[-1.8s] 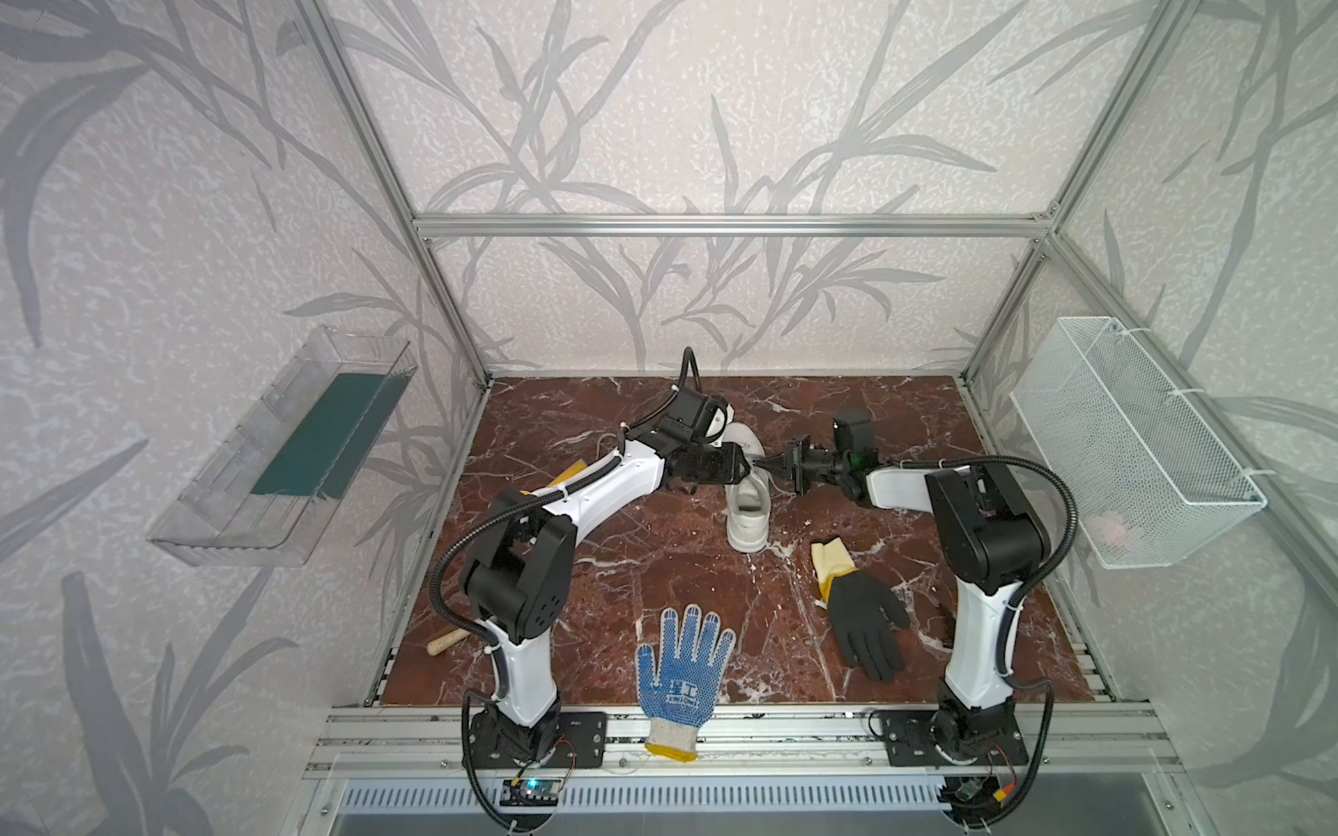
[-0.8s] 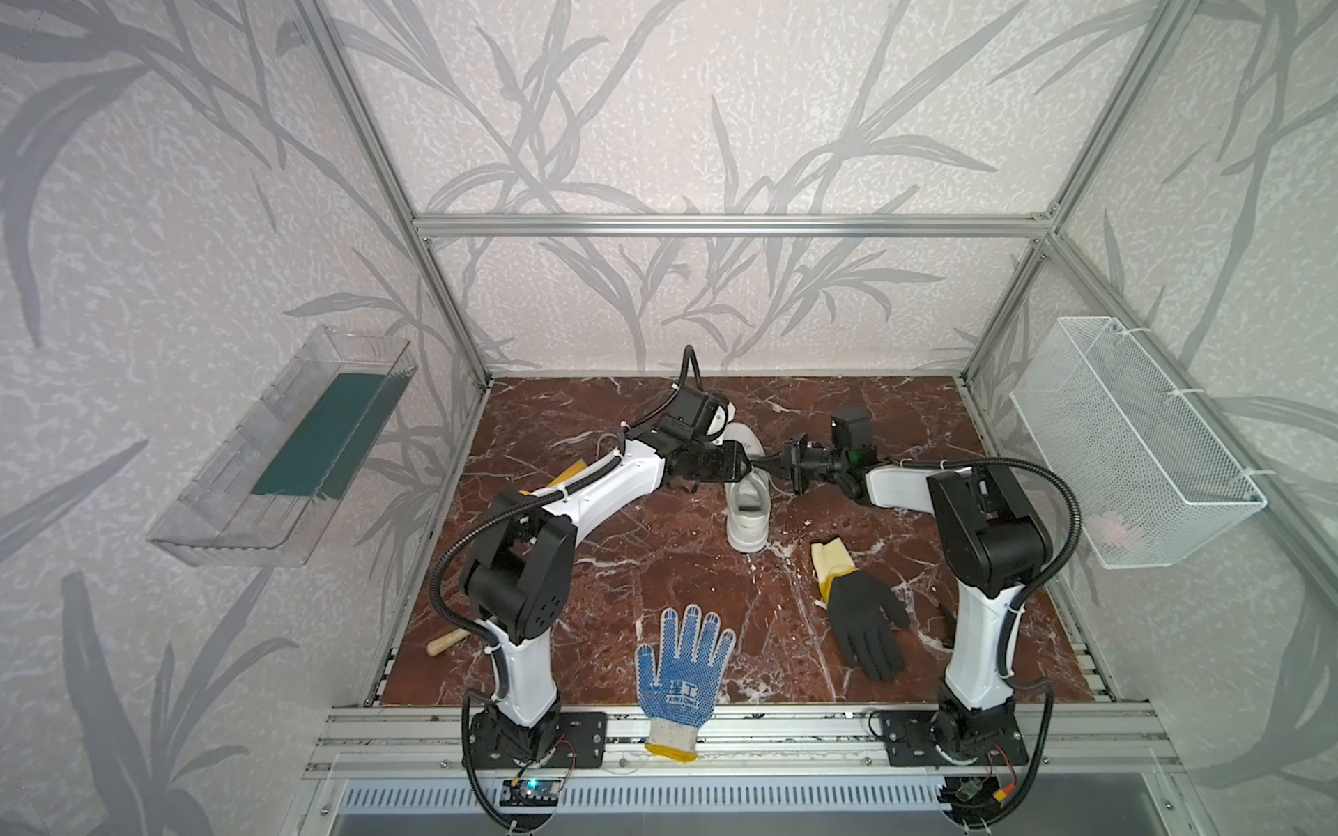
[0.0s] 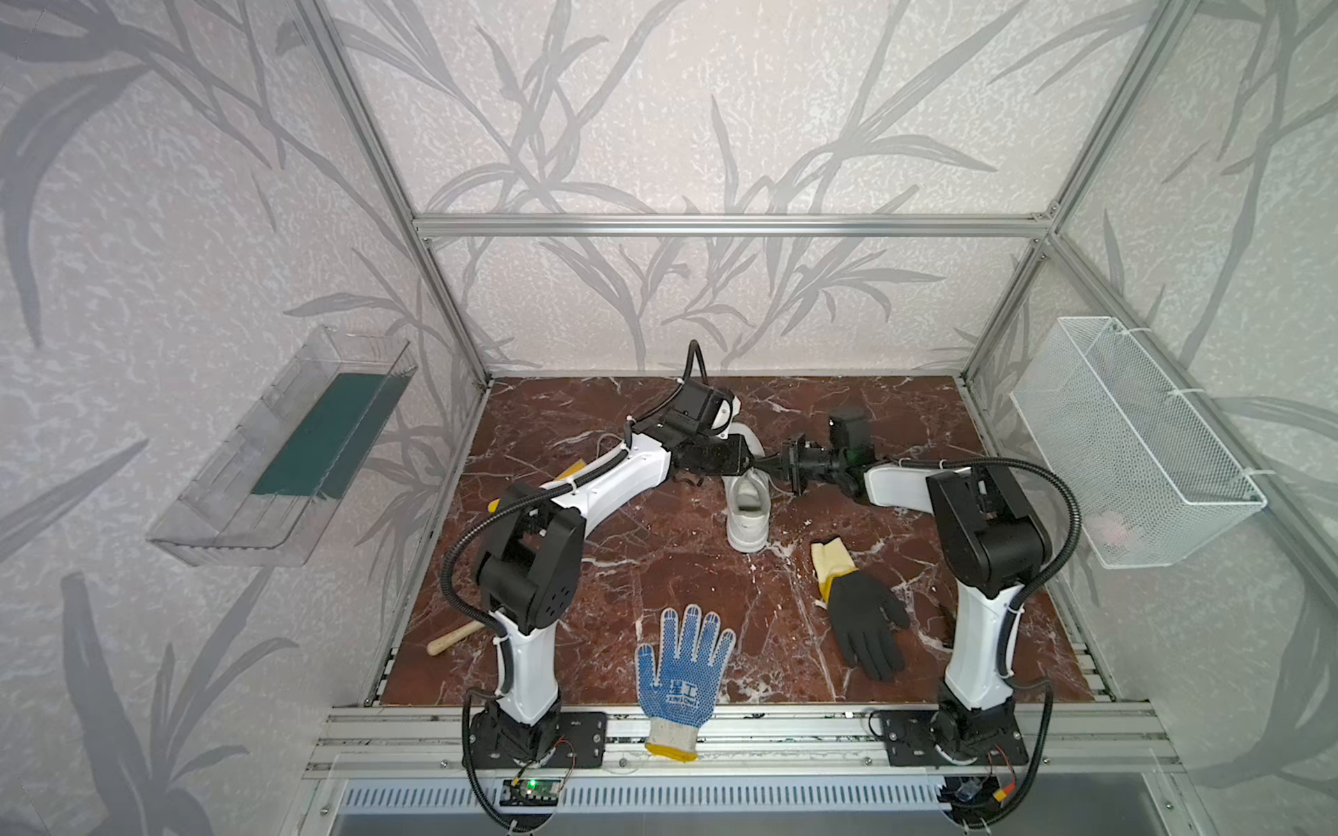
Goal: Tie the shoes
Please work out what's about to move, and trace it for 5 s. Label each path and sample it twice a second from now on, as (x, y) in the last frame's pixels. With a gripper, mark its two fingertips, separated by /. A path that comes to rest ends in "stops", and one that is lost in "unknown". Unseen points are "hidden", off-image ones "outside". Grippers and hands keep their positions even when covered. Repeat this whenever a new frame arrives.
left gripper: (753, 464)/(753, 456) (753, 464)/(753, 458) (750, 464)/(750, 458) (750, 464)/(750, 458) (750, 464)/(750, 458) (747, 463)/(747, 456) (742, 456)/(742, 449) (742, 418)/(742, 412) (744, 405)/(744, 399) (730, 411)/(730, 404) (711, 423)/(711, 414)
right gripper: (755, 458)/(757, 468) (753, 458)/(755, 466) (750, 458)/(753, 464) (750, 458)/(753, 464) (750, 457)/(753, 464) (752, 453)/(756, 465) (767, 449)/(772, 462) (776, 437)/(780, 443) (744, 418)/(746, 424) stops

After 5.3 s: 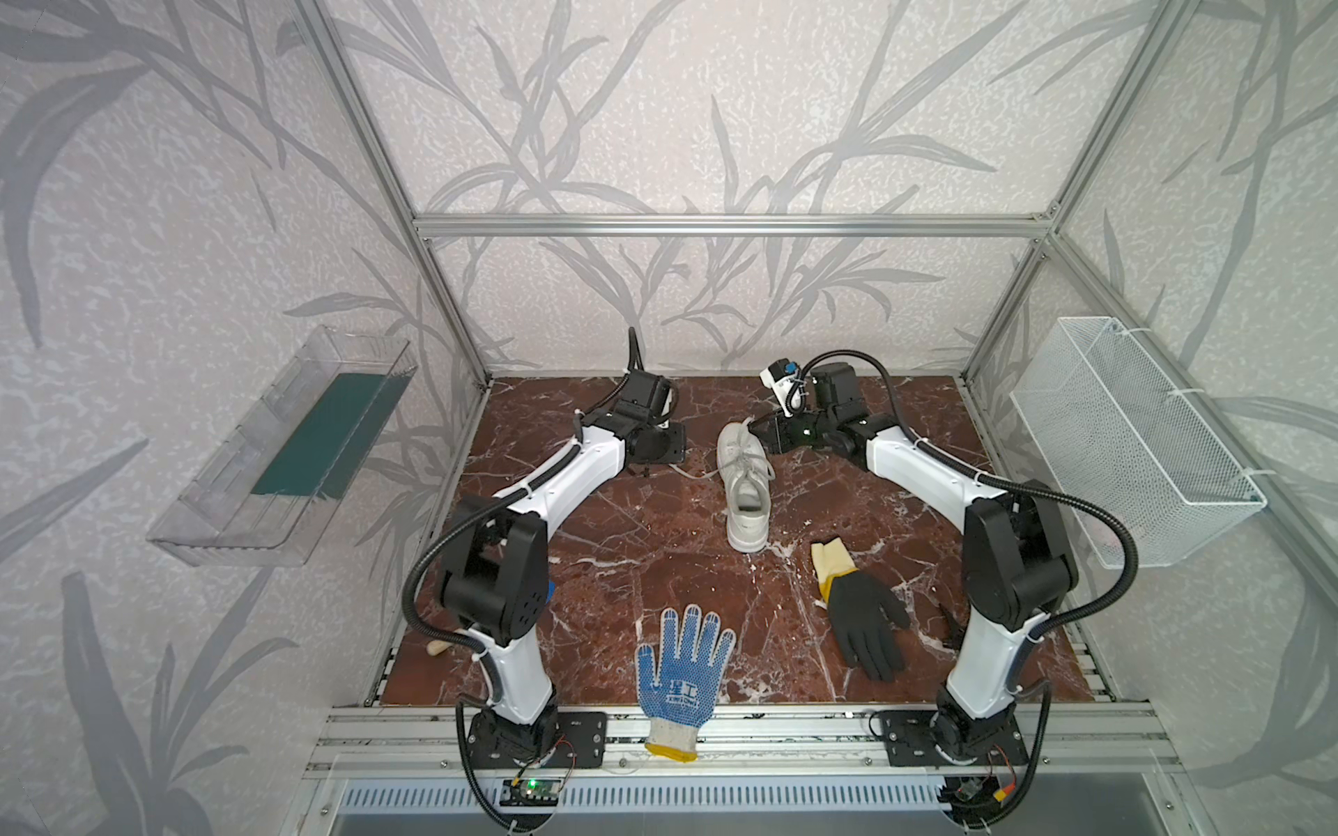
white shoelace: (738, 460) (738, 460) (738, 457) (738, 454) (738, 451) (738, 451) (738, 455) (742, 449) (757, 458) (761, 463) (765, 469)
left gripper: (684, 454)/(684, 445) (671, 462)/(677, 458) (667, 461)/(673, 458) (664, 462)/(670, 460) (663, 466)/(669, 464) (665, 462)/(671, 460) (663, 464)/(669, 462) (638, 443)/(644, 441) (627, 460)/(633, 458) (623, 470)/(629, 467) (618, 480)/(625, 478)
right gripper: (748, 426)/(750, 433) (748, 428)/(750, 435) (752, 423)/(754, 429) (757, 417)/(759, 424) (761, 412)/(763, 418) (759, 414)/(761, 420) (759, 426)/(761, 433) (799, 420)/(801, 426) (874, 439)/(876, 447) (902, 457)/(905, 465) (928, 476)/(932, 482)

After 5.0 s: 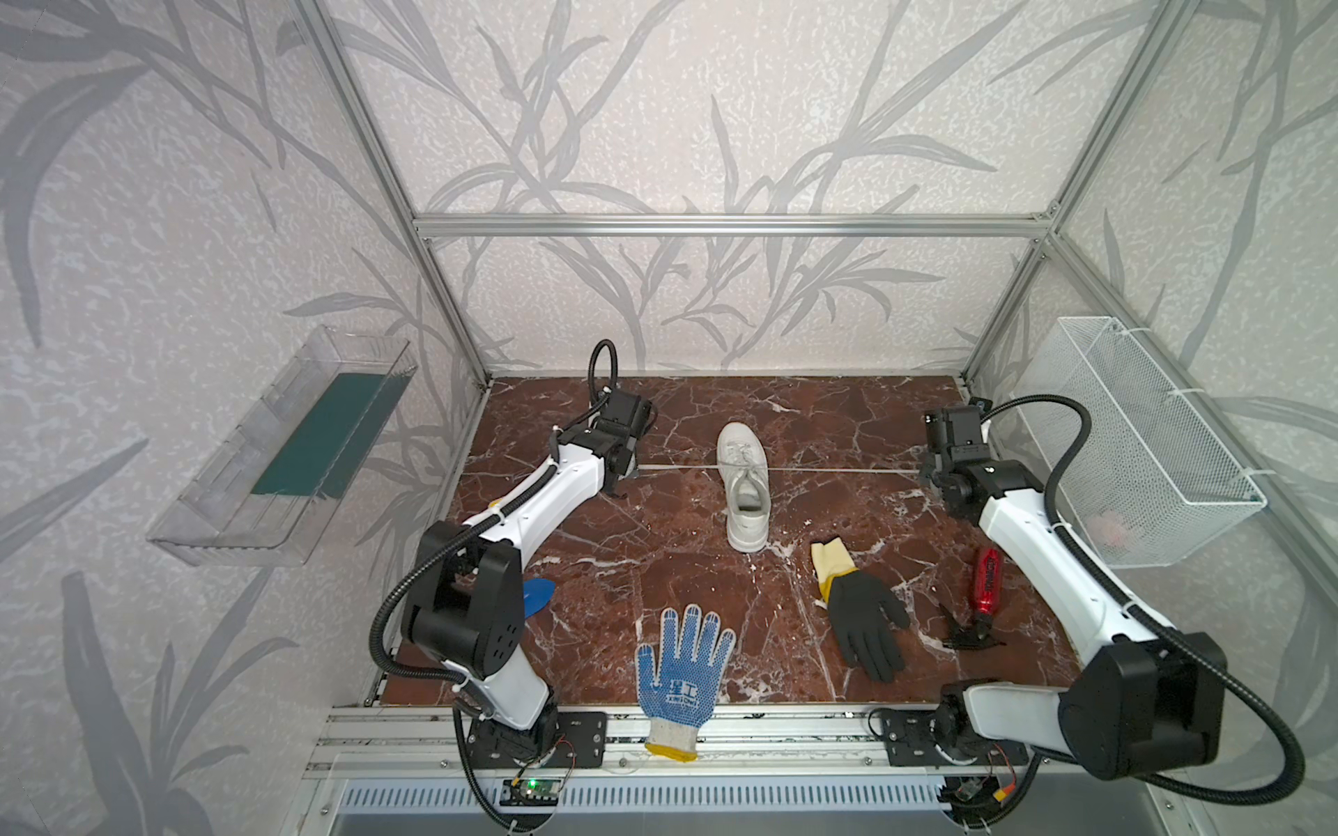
white shoelace: (765, 468) (765, 477) (765, 479) (755, 487) (742, 490) (711, 471) (697, 464) (690, 466) (687, 473) (684, 481) (682, 487)
left gripper: (619, 479)/(625, 477) (610, 497)/(617, 495) (608, 502)/(615, 500) (598, 513)/(605, 510) (594, 523)/(600, 518) (605, 524)/(612, 518) (608, 528)/(615, 520) stops
right gripper: (928, 474)/(932, 481) (922, 493)/(926, 500) (920, 497)/(924, 504) (883, 465)/(888, 471) (826, 435)/(830, 441) (722, 413)/(724, 419) (670, 406)/(672, 412) (651, 409)/(653, 416) (647, 417)/(650, 425) (644, 424)/(648, 435) (648, 428)/(652, 441)

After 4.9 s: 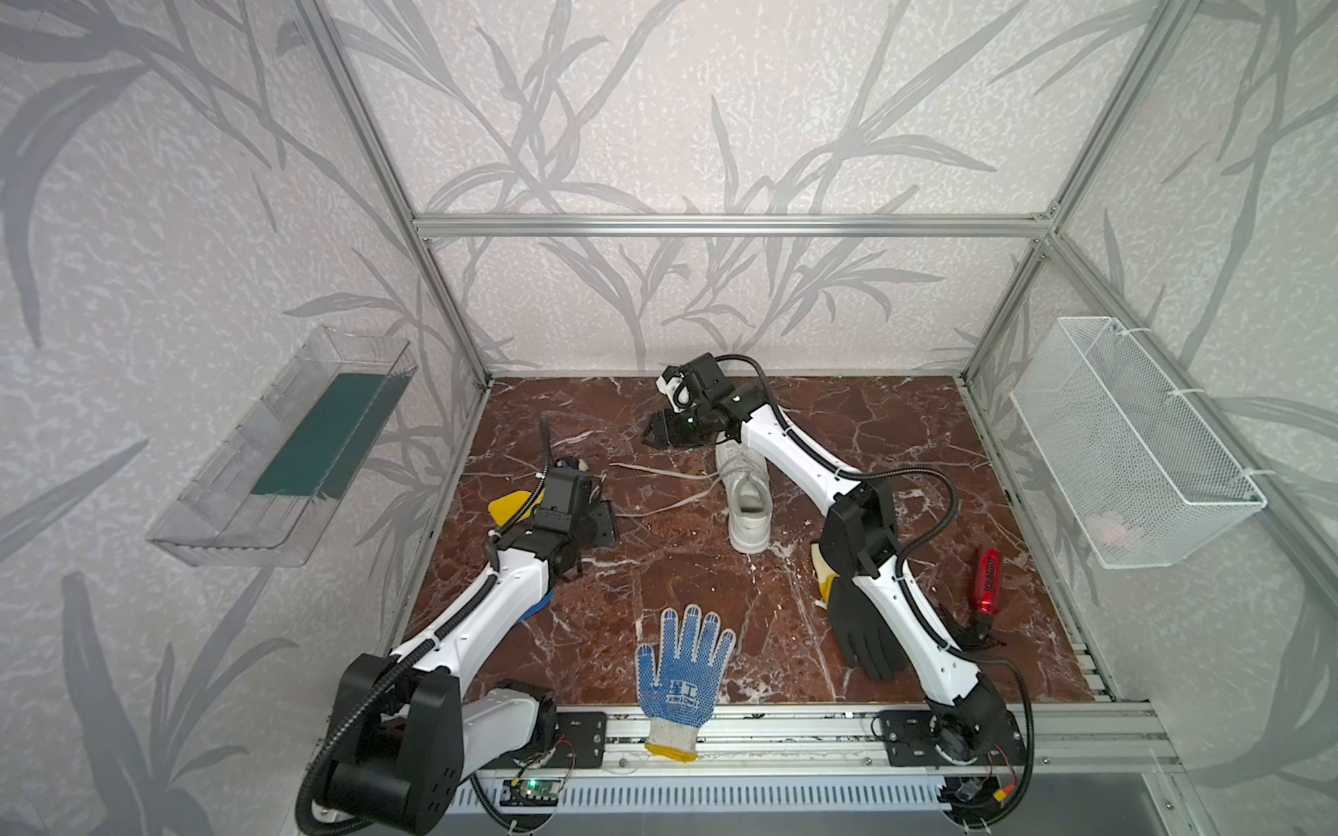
white shoelace: (682, 487) (687, 485) (696, 483) (696, 483) (698, 482) (700, 481) stops
left gripper: (608, 533)/(615, 522) (650, 524)/(655, 510) (705, 518)/(711, 504) (707, 510)/(713, 495) (707, 509)/(713, 496) (707, 508)/(713, 497) (712, 498)/(716, 492) (724, 473)/(728, 466) (739, 452)/(743, 446) (748, 448)/(753, 442) (750, 449)/(755, 443)
right gripper: (642, 431)/(646, 443) (689, 413)/(691, 427) (776, 412)/(778, 424) (803, 412)/(805, 424) (808, 412)/(810, 424) (812, 412)/(814, 424) (808, 414)/(810, 426) (799, 419)/(802, 432) (785, 422)/(788, 434) (765, 425)/(769, 435) (754, 429)/(758, 438)

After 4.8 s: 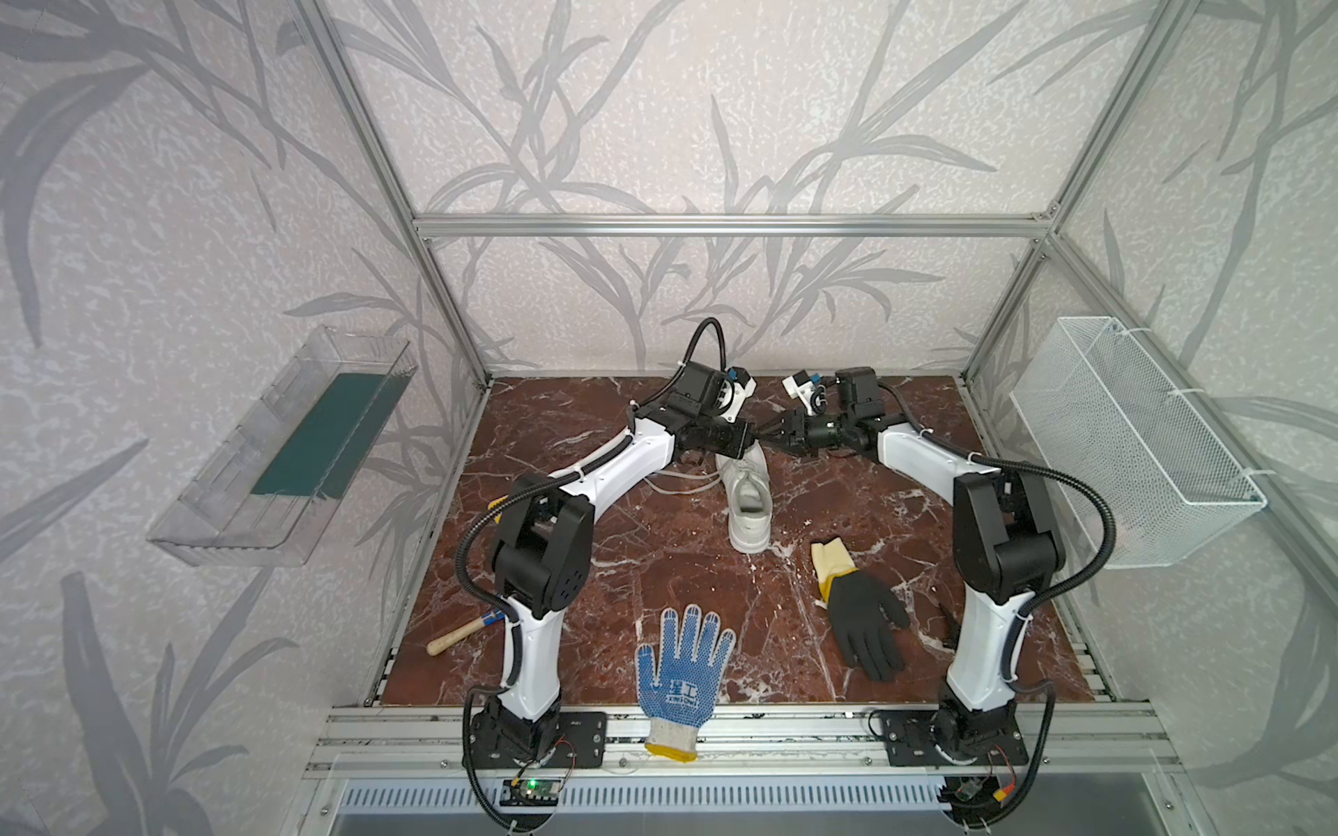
left gripper: (750, 449)/(755, 443) (750, 449)/(755, 443) (735, 452)/(739, 446) (713, 453)/(717, 447) (713, 459)/(717, 453) (711, 468)/(715, 462) (713, 471)/(718, 464) stops
right gripper: (755, 428)/(759, 437) (753, 431)/(757, 439) (757, 437)/(761, 443) (766, 444)/(768, 450) stops

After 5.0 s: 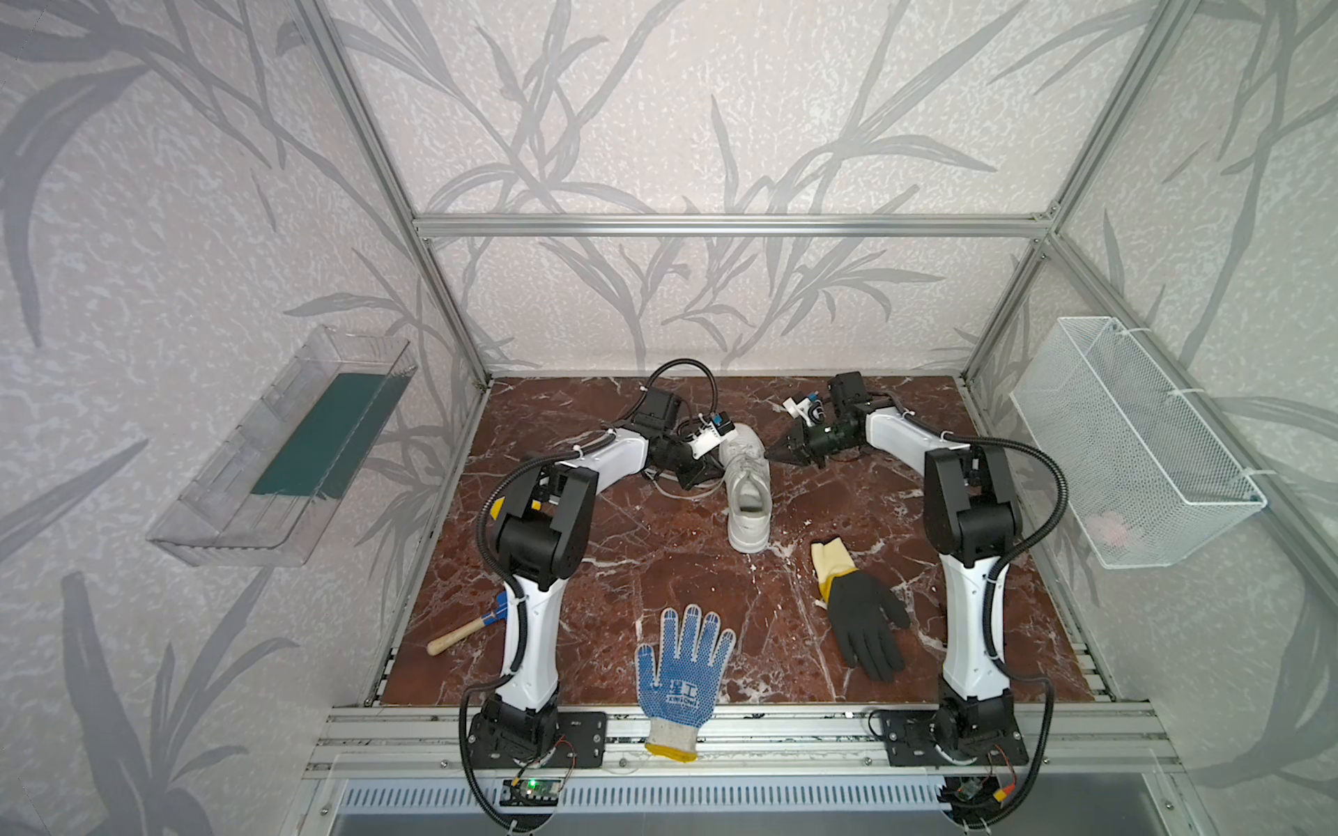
right gripper: (765, 451)/(767, 458) (763, 445)/(765, 451) (769, 443)/(773, 453) (774, 442)/(781, 454) (778, 446)/(784, 458) (782, 447)/(788, 460) (786, 447)/(793, 460) (790, 445)/(797, 458) (792, 445)/(797, 458) (790, 456)/(794, 468) (781, 469)/(785, 479)

